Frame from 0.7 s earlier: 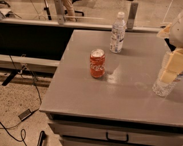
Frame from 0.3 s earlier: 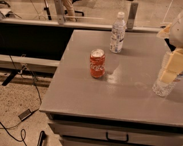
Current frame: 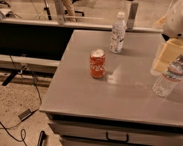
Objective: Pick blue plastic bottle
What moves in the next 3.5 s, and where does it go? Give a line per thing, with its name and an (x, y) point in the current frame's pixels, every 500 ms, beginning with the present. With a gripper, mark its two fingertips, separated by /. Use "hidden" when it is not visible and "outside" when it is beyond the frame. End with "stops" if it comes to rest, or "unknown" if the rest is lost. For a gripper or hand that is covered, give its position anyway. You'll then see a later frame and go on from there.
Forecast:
robot gripper: (154, 73)/(153, 26) (143, 53)/(147, 12) (126, 39)/(135, 6) (118, 39)/(129, 13) (114, 38)/(125, 19) (113, 38)/(123, 21) (113, 36)/(119, 23) (114, 33)/(118, 24)

